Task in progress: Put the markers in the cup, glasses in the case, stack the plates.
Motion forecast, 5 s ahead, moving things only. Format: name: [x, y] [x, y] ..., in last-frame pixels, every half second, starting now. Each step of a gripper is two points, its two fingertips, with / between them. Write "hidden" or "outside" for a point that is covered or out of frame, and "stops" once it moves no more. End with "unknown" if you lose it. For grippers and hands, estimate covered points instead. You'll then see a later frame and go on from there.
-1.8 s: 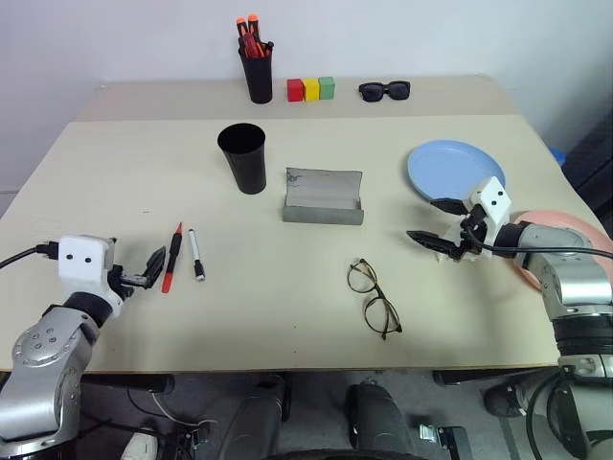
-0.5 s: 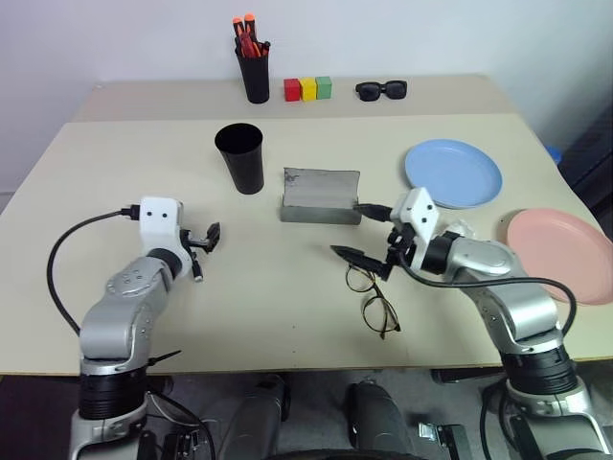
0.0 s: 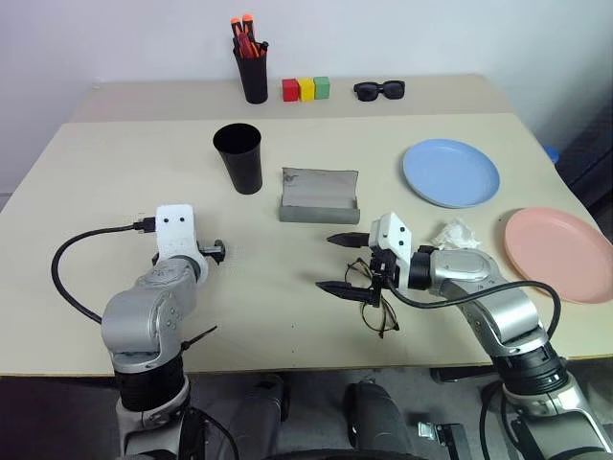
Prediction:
white marker with black cap: hidden hidden [157, 165] [193, 88] [221, 100] hidden hidden hidden hidden hidden hidden
red and black marker: hidden hidden [171, 259] hidden [169, 259] [169, 259] hidden [161, 261] [160, 259] [184, 169] [208, 79]
left gripper: [219, 241]/[174, 240] [205, 249]/[192, 248] [162, 161]/[152, 163] [202, 95]/[193, 95] [226, 100]/[217, 101] [246, 104]/[209, 108] [160, 93]/[112, 100] [163, 244]/[121, 243] [162, 244]/[142, 246] [187, 162]/[173, 164] [213, 80]/[204, 81]
right gripper: [315, 284]/[327, 239] [310, 284]/[322, 238] [310, 281]/[324, 236] [293, 191]/[325, 157] [279, 197]/[312, 165] [281, 198]/[313, 166] [284, 202]/[316, 169] [312, 241]/[332, 200] [323, 274]/[337, 231] [318, 218]/[345, 184] [314, 161]/[352, 137]

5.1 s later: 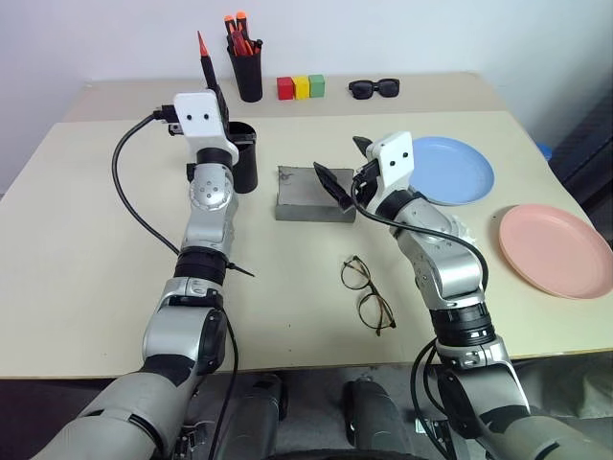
red and black marker: [213, 83] [231, 138] hidden [248, 151] stops
gray glasses case: [314, 195] [314, 195] [314, 195] [316, 195] [317, 193] [307, 203] [289, 247] [284, 257] stops
left gripper: [217, 83]/[209, 85] [235, 96]/[199, 98] [288, 117]/[252, 106] [313, 182]/[290, 161] [310, 217]/[301, 205] [294, 231]/[289, 224] [273, 275]/[273, 254] [262, 282]/[257, 254] [263, 293]/[253, 261] [275, 301]/[264, 268] [287, 309]/[274, 275]
right gripper: [313, 162]/[352, 137] [310, 165]/[348, 139] [324, 198]/[355, 167] [347, 242]/[370, 205] [369, 271]/[389, 232] [372, 269]/[393, 233] [366, 275]/[387, 243] [363, 287]/[382, 258] [367, 290]/[380, 271] [369, 294]/[380, 276] [371, 297]/[380, 281]

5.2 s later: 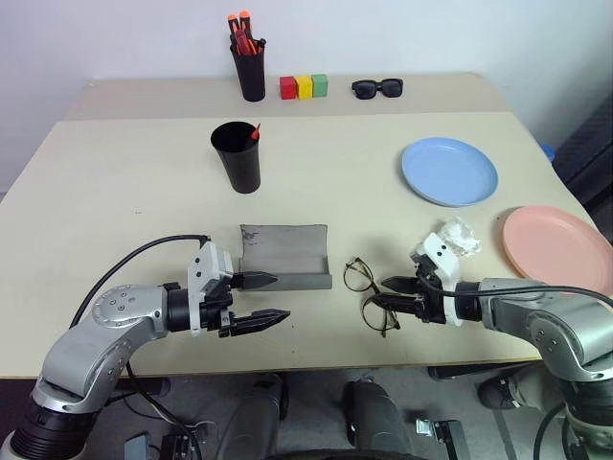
gray glasses case: [284, 257] [284, 257] [283, 258] [283, 259] [279, 261] [280, 260] [280, 261] [279, 268] [279, 274] stops
tortoiseshell eyeglasses: [373, 297] [348, 285] [317, 270] [285, 255] [281, 265] [279, 266] [279, 266] [279, 266] hidden hidden hidden
left gripper: [291, 312]/[279, 278] [274, 305]/[259, 274] [252, 296]/[234, 268] [230, 287]/[210, 263] [238, 267]/[222, 248] [257, 229]/[246, 219] [270, 212]/[263, 208] [264, 242]/[259, 238] [269, 270]/[265, 265] [288, 266]/[285, 261] [307, 262]/[305, 258]
right gripper: [372, 299]/[380, 283] [346, 288]/[354, 274] [317, 273]/[321, 263] [288, 259]/[289, 252] [293, 258]/[291, 239] [317, 263]/[320, 236] [340, 275]/[350, 249] [345, 269]/[355, 244] [362, 250]/[372, 228] [397, 222]/[404, 206] [431, 195]/[436, 184]

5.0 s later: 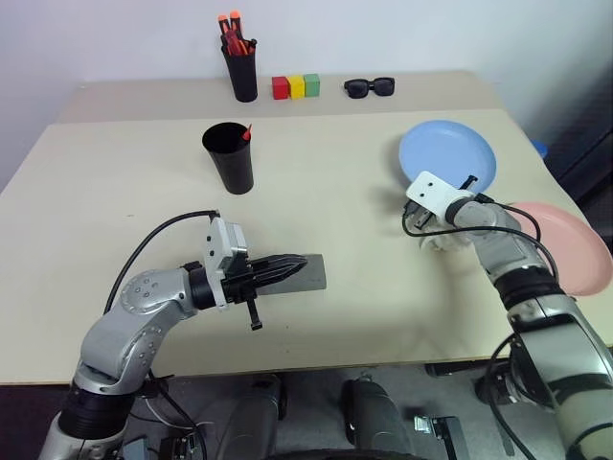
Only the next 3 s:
blue plate: [447, 160] [489, 184] [535, 225] [562, 250] stops
crumpled white tissue: [450, 237] [451, 237] [453, 238] [456, 238] [482, 228] [527, 227] [536, 244]
left gripper: [307, 262]/[305, 258] [319, 264]/[316, 260] [330, 270]/[327, 266] [336, 273]/[333, 269] [338, 273]/[336, 268] [342, 272]/[339, 267] [343, 265]/[339, 261]
right gripper: [431, 195]/[436, 184] [446, 208]/[461, 190] [460, 231]/[488, 206] [444, 250]/[470, 226] [474, 239]/[485, 228] [519, 238]/[531, 227] [528, 255]/[541, 243]

